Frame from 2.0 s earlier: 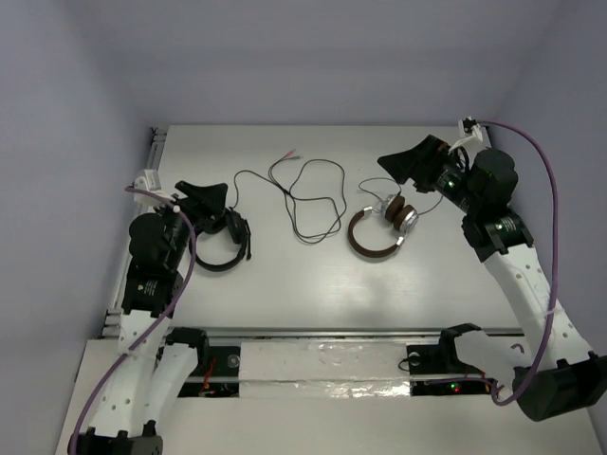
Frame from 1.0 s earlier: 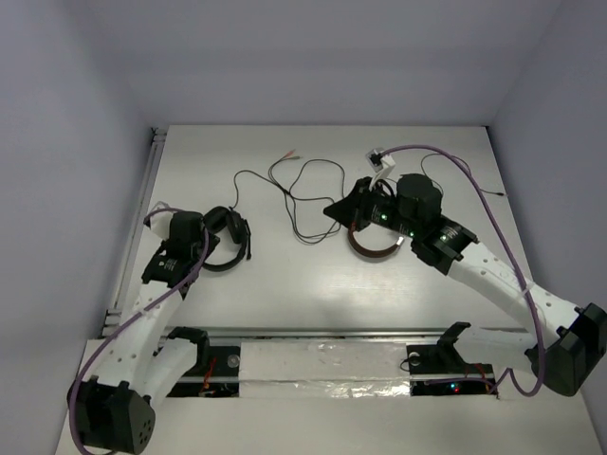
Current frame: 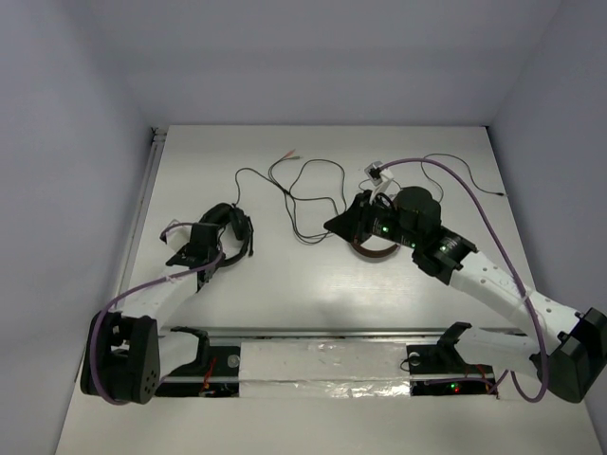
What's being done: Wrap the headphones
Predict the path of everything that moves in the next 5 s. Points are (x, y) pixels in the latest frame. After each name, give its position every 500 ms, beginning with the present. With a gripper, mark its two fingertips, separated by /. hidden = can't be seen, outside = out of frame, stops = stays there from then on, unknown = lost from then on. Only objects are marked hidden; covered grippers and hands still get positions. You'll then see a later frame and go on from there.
black wired headphones: (227, 232) (261, 193) (280, 179) (282, 172) (285, 158) (288, 153) (288, 138) (285, 122) (260, 120) (257, 122) (274, 157)
robot's left gripper: (209, 264)/(214, 258) (224, 211)/(226, 210) (244, 183)/(246, 182) (243, 174)/(245, 173) (247, 160)/(249, 160) (252, 153)/(255, 153) (257, 142)/(259, 141) (264, 129)/(265, 128) (243, 144)/(244, 143) (235, 145)/(236, 143) (237, 173)/(239, 171)
robot's right gripper: (324, 224)/(325, 223) (321, 226)/(321, 226) (324, 200)/(338, 189) (321, 201)/(321, 201) (348, 189)/(349, 189) (324, 199)/(337, 188) (310, 191)/(317, 181) (305, 191)/(305, 190) (271, 229)/(271, 229) (267, 266)/(267, 266) (271, 302)/(271, 302)

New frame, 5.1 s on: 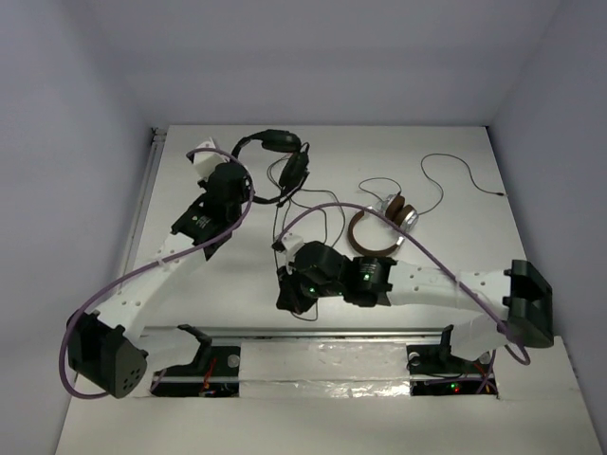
black wired headphones: (277, 164) (305, 224) (310, 231) (321, 203) (321, 215) (315, 249) (316, 257) (323, 258) (326, 251) (327, 224) (329, 183)
robot's left gripper: (237, 181)/(239, 179) (262, 219)/(264, 220) (270, 226)/(272, 226) (283, 208)/(285, 208) (290, 208)/(292, 208) (283, 245)/(285, 245) (279, 250)/(281, 251) (290, 243)/(293, 244) (292, 235)/(294, 236) (295, 213)/(297, 213) (301, 177)/(303, 177)
robot's right gripper: (277, 304)/(277, 304) (293, 274)/(293, 274) (311, 253)/(311, 253) (287, 292)/(287, 292) (278, 301)/(278, 301) (291, 272)/(291, 272) (330, 233)/(330, 233) (351, 214)/(351, 214) (350, 200)/(353, 199) (309, 205)/(311, 203) (294, 211)/(296, 209)

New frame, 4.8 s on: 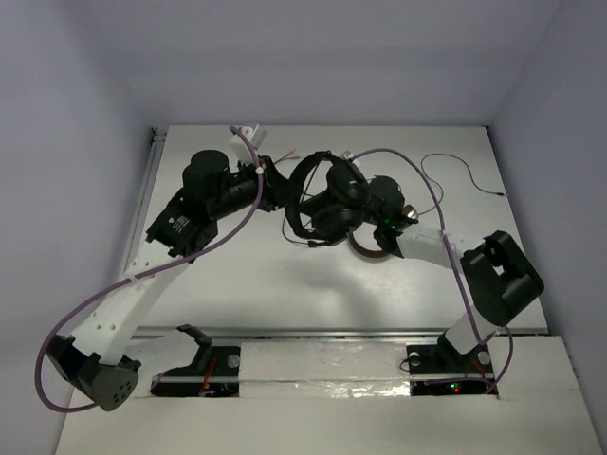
black wired headphones: (330, 199) (326, 159) (303, 137) (281, 165) (279, 202) (293, 233) (307, 243) (318, 221) (324, 180) (308, 142) (291, 115)
robot's left gripper: (300, 187)/(302, 188) (289, 156)/(291, 156) (257, 136)/(259, 135) (226, 169)/(229, 168) (239, 200)/(242, 199) (249, 226)/(252, 226) (269, 232)/(271, 232) (280, 207)/(282, 207) (281, 161)/(284, 162) (269, 133)/(272, 133) (251, 128)/(253, 127)
robot's right gripper: (297, 208)/(299, 205) (297, 228)/(298, 227) (286, 279)/(286, 279) (283, 298)/(283, 298) (286, 277)/(286, 277) (326, 212)/(326, 212) (340, 181)/(340, 181) (321, 194)/(321, 194) (301, 215)/(301, 214) (280, 244)/(280, 244) (279, 296)/(279, 296)

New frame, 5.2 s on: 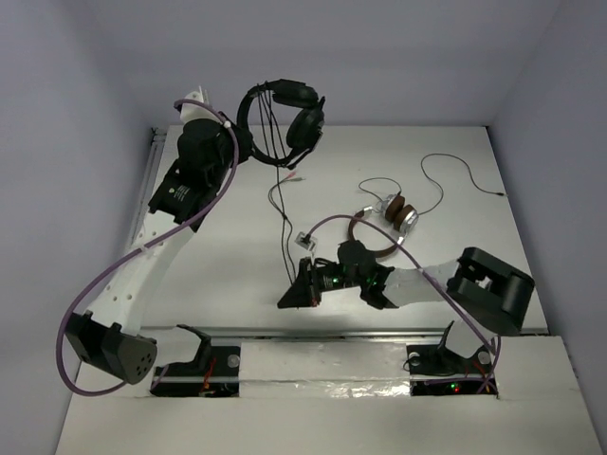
black wired headphones: (288, 120) (282, 183) (299, 241) (295, 209) (317, 191) (334, 216) (328, 190) (322, 180) (300, 170) stops
robot's left gripper: (246, 134)/(249, 133) (234, 190)/(237, 189) (258, 231)/(261, 231) (250, 204)/(253, 204) (281, 193)/(284, 192) (298, 228)/(300, 228) (292, 204)/(294, 204) (301, 188)/(303, 187) (286, 181)/(287, 180) (284, 183)/(285, 182) (276, 182)/(277, 181)
robot's right gripper: (277, 306)/(277, 306) (284, 303)/(284, 303) (320, 244)/(320, 244) (308, 299)/(308, 299) (268, 334)/(268, 334) (246, 300)/(246, 300) (261, 331)/(261, 331) (255, 350)/(255, 350) (279, 350)/(279, 350) (284, 351)/(284, 351) (243, 349)/(243, 349)

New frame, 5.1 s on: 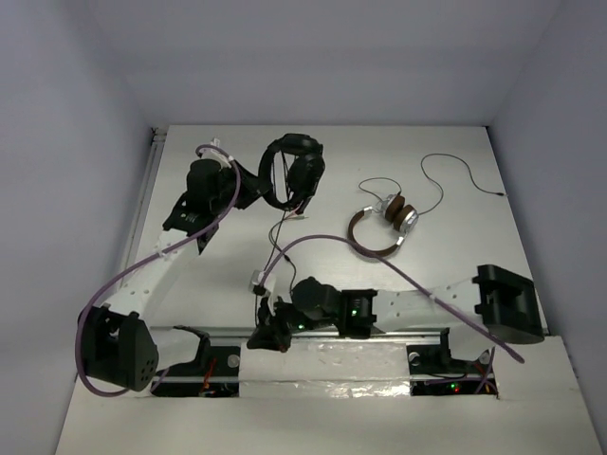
black wired headphones: (296, 171) (307, 219) (305, 255) (321, 254) (331, 224) (335, 183) (330, 146) (312, 132) (303, 195) (311, 253) (323, 266)
robot's left gripper: (269, 185)/(271, 183) (267, 224)/(270, 224) (269, 246)/(271, 246) (288, 236)/(290, 238) (295, 213)/(298, 214) (301, 157)/(303, 157) (286, 126)/(288, 126) (263, 134)/(266, 133) (255, 194)/(257, 194) (267, 232)/(270, 232) (290, 243)/(292, 245)
robot's right gripper: (246, 346)/(246, 346) (290, 307)/(290, 307) (339, 244)/(339, 244) (354, 199)/(354, 199) (303, 210)/(303, 210) (288, 249)/(289, 248) (287, 272)/(287, 272) (272, 323)/(272, 323) (290, 301)/(290, 301) (343, 237)/(343, 237) (353, 211)/(353, 211)

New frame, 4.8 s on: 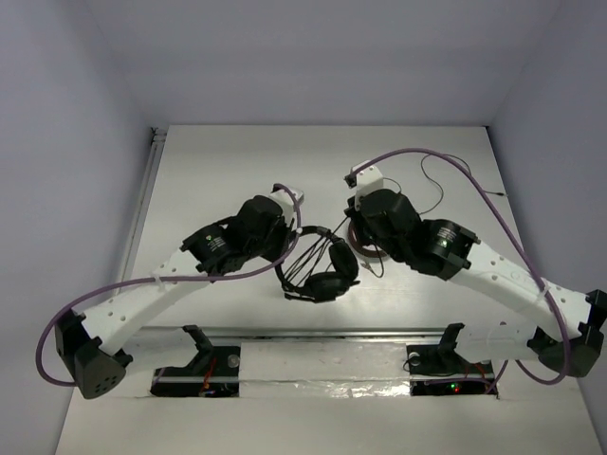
black wired headphones: (322, 266) (328, 262) (335, 246) (340, 224) (340, 204) (333, 192) (321, 211) (309, 226) (304, 232) stops
robot's left gripper: (284, 244)/(287, 245) (295, 237)/(297, 238) (303, 224)/(305, 226) (308, 208)/(311, 209) (302, 193)/(305, 194) (292, 193)/(294, 192) (282, 215)/(284, 214) (275, 230)/(277, 230) (266, 236)/(274, 234) (240, 216)/(273, 205) (221, 191)/(256, 185)
robot's right gripper: (356, 215)/(356, 215) (344, 220)/(344, 220) (312, 225)/(313, 224) (310, 239)/(311, 237) (311, 249)/(311, 249) (301, 264)/(301, 264) (301, 278)/(301, 278) (300, 286)/(303, 289) (324, 241)/(324, 241) (377, 211)/(401, 211) (384, 218)/(410, 219)

